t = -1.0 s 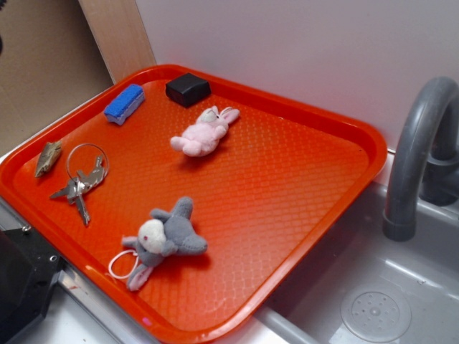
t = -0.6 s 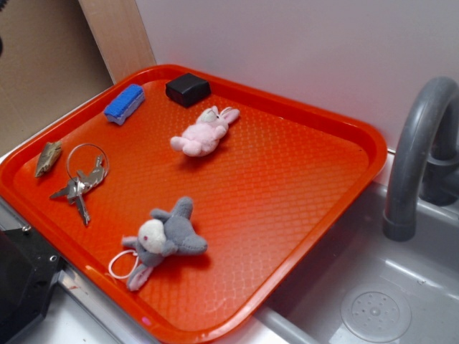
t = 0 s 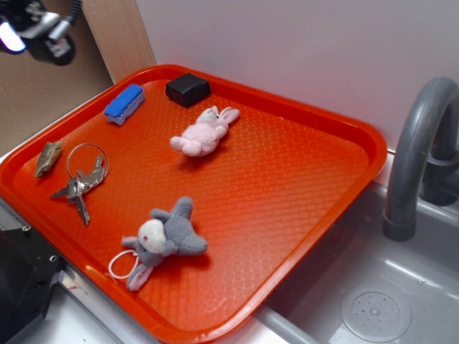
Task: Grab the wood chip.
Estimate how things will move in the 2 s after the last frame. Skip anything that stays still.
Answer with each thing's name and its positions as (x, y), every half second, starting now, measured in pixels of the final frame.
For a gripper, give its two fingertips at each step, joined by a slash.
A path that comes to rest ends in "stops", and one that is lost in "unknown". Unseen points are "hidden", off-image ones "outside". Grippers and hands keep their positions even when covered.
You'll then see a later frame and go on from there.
brown wood chip: (48, 158) (48, 158) (48, 158) (48, 162) (52, 166)
robot's right gripper: (30, 45)/(69, 51) (41, 84)/(89, 87) (34, 122)/(79, 127) (42, 149)/(81, 158) (60, 152)/(83, 159)

